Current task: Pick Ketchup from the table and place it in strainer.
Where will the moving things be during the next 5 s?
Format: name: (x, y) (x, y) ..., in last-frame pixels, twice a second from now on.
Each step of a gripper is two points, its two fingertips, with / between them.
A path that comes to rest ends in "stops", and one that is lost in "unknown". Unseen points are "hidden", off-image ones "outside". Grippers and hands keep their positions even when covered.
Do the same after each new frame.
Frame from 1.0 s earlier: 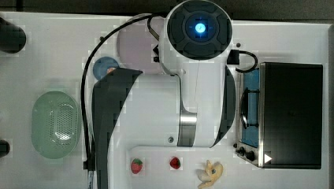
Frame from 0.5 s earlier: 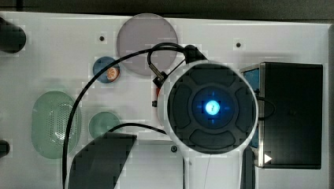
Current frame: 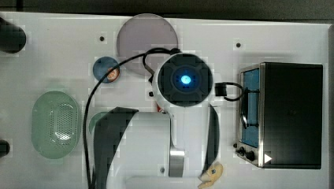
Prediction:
red ketchup bottle: (163, 100) hidden (163, 100) (163, 100) (163, 100) (162, 97) hidden (122, 87) (82, 110) (68, 118) (62, 121)
gripper: (186, 109)/(162, 88) (184, 121)/(159, 115) (179, 110)/(155, 112) (177, 110)/(156, 115) (177, 112)/(157, 116) (175, 109)/(160, 112) (180, 115)/(162, 118) (147, 93)/(126, 97) (88, 122)/(67, 125) (55, 134)/(36, 135) (63, 136)/(41, 135)

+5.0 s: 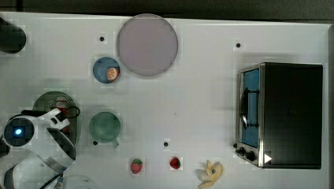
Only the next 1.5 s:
gripper: (65, 136)/(42, 135) (67, 128)/(41, 122) (82, 128)/(53, 111) (154, 112)/(129, 85)

